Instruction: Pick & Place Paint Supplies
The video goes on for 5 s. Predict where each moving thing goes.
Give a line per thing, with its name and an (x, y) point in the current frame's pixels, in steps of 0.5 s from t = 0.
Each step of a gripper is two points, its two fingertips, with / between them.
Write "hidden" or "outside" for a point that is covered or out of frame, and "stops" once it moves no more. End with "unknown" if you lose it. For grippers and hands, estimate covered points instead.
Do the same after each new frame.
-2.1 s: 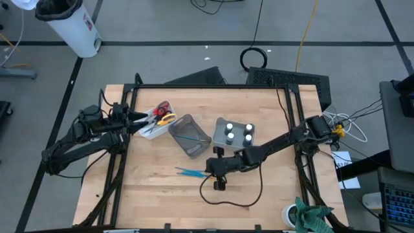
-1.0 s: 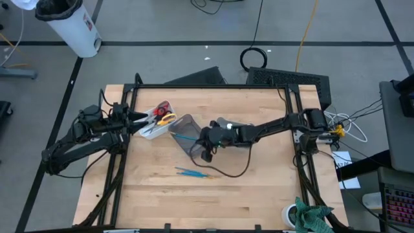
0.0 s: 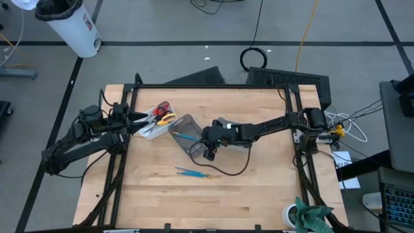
robot's right gripper: (200, 141)/(200, 141) (200, 140)/(200, 140) (202, 138)/(202, 138) (203, 139)/(203, 139) (202, 139)/(202, 139) (203, 140)/(203, 140) (203, 140)/(203, 140) (203, 140)/(203, 140) (203, 140)/(203, 140) (191, 152)/(192, 144) (195, 181)/(195, 170)

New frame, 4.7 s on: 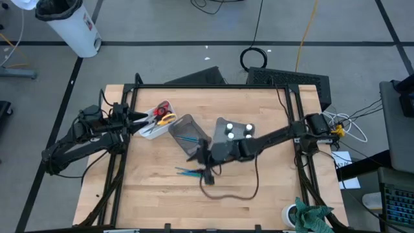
blue paintbrush: (193, 175) (193, 175) (193, 175) (193, 178) (193, 178) (193, 178) (193, 179) (193, 181) (203, 174) (214, 166) (216, 167)
robot's left gripper: (148, 115)/(149, 122) (148, 115)/(149, 122) (148, 115)/(149, 122) (149, 113)/(150, 120) (162, 124)/(161, 132) stops
robot's right gripper: (188, 170)/(187, 160) (204, 186)/(203, 176) (208, 183)/(208, 176) (205, 184)/(205, 178) (207, 184)/(207, 179) (207, 184)/(208, 179) (210, 181)/(210, 180) (209, 181)/(209, 181) (211, 183)/(211, 183) (228, 169)/(228, 169) (228, 169)/(228, 169)

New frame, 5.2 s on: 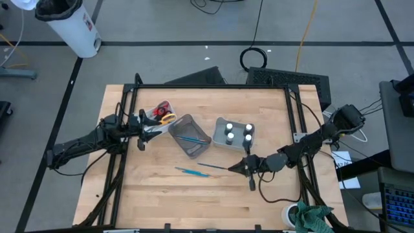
blue paintbrush: (217, 167) (217, 167) (215, 163) (215, 165) (216, 171) (218, 179) (225, 192) (248, 207) (276, 217) stops
robot's right gripper: (228, 169)/(228, 169) (228, 169)/(228, 169) (226, 165)/(226, 165) (226, 166)/(226, 166) (227, 171)/(227, 171) (228, 176)/(228, 176) (234, 187)/(234, 187) (248, 201)/(248, 201) (275, 209)/(275, 209) (277, 210)/(277, 210) (279, 217)/(279, 217)

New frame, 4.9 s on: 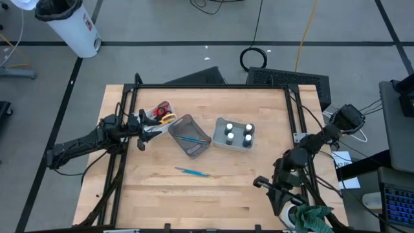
blue paintbrush: (283, 223) (259, 199) (235, 176) (215, 154) (206, 138) (194, 134) (192, 138) (191, 141) stops
robot's right gripper: (277, 215)/(277, 215) (271, 213)/(271, 213) (242, 186)/(242, 186) (226, 160)/(226, 160) (218, 145)/(218, 145) (205, 140)/(205, 140) (202, 142)/(202, 142) (199, 144)/(201, 141) (190, 160)/(191, 153) (197, 193)/(196, 186) (213, 182)/(214, 175)

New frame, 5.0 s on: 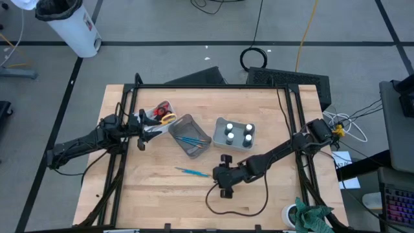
blue paintbrush: (198, 174) (198, 174) (198, 174) (198, 174) (198, 174) (197, 177) (196, 178) (195, 179) (191, 181) (186, 186) (188, 183)
robot's right gripper: (213, 182)/(214, 175) (215, 183)/(215, 176) (210, 181)/(210, 173) (215, 182)/(215, 175) (216, 181)/(216, 177) (216, 178)/(216, 178) (214, 179)/(214, 179) (210, 181)/(210, 181) (208, 182)/(208, 182) stops

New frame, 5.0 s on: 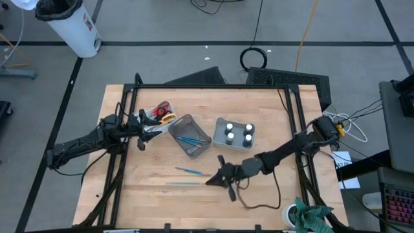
blue paintbrush: (188, 183) (206, 173) (219, 186) (235, 208) (255, 219) (240, 207) (226, 194) (213, 177) (204, 153) (199, 146) (196, 143)
robot's right gripper: (206, 184)/(206, 184) (222, 177)/(222, 177) (230, 185)/(230, 185) (245, 203)/(245, 203) (259, 215)/(259, 215) (257, 214)/(257, 214) (239, 199)/(239, 199) (225, 177)/(225, 177) (216, 159)/(216, 159) (216, 144)/(216, 144) (217, 141)/(217, 141)

